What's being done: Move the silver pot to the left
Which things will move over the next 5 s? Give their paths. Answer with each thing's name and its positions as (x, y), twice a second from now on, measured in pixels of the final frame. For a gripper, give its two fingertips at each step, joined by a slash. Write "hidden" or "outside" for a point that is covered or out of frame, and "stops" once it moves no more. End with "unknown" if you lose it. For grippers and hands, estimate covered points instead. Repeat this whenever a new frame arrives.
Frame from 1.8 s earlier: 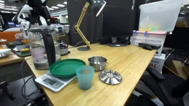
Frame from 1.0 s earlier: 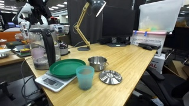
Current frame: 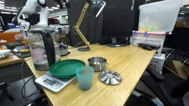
silver pot: (97, 63) (97, 63) (97, 63) (97, 63) (97, 63) (97, 63) (97, 63) (97, 63) (97, 63) (100, 63) (103, 62)
gripper: (70, 6)/(64, 6) (73, 11)/(69, 11) (74, 10)/(71, 10) (93, 20)/(90, 17) (95, 28)/(94, 26) (95, 28)/(94, 26) (98, 37)/(97, 34) (98, 50)/(98, 46) (101, 56)/(102, 52) (103, 63)/(104, 58) (105, 62)/(105, 59)

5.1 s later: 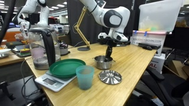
silver pot: (104, 62) (107, 61) (110, 60) (101, 56) (92, 53) (85, 50) (82, 54) (80, 54) (79, 55) stops
gripper: (105, 62)/(106, 59) (108, 60)/(108, 59) (109, 57)/(109, 57) (103, 51)/(103, 51) (87, 51)/(87, 51) (83, 51)/(83, 51) (80, 54)/(79, 54) (76, 55)/(76, 55) (73, 55)/(73, 55) (73, 55)/(72, 55) (74, 56)/(70, 55)

